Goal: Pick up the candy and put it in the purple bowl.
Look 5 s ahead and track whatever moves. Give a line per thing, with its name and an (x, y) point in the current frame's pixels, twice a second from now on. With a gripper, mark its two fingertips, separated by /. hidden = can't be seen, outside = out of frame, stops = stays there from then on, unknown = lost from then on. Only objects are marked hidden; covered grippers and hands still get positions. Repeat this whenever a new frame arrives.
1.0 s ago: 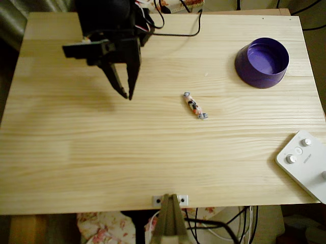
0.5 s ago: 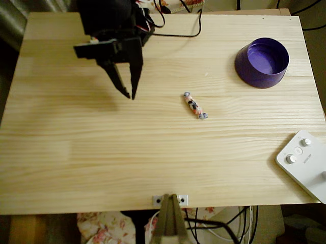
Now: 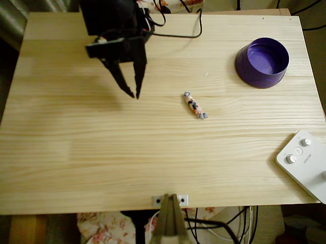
wrapped candy: (195, 106) (195, 106) (195, 106) (195, 106) (195, 106) (197, 105) (199, 105) (208, 96) (227, 73) (251, 51) (275, 39)
gripper: (137, 98)/(137, 98) (152, 90)/(152, 90) (177, 75)/(177, 76) (196, 85)/(189, 90) (208, 95)/(192, 106) (204, 100)/(189, 109) (202, 103)/(188, 110) (201, 103)/(197, 105) (219, 84)/(215, 87) (252, 44)/(249, 48) (278, 38)/(276, 43)

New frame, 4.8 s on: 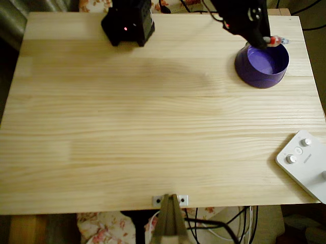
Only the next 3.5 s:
wrapped candy: (268, 42) (285, 34) (267, 63) (265, 67) stops
gripper: (268, 43)/(266, 48) (285, 35)/(284, 39) (288, 38)/(285, 48) (286, 47)/(285, 48) (212, 97)/(211, 98) (138, 115)/(138, 115) (124, 107)/(124, 107) (126, 100)/(125, 100)

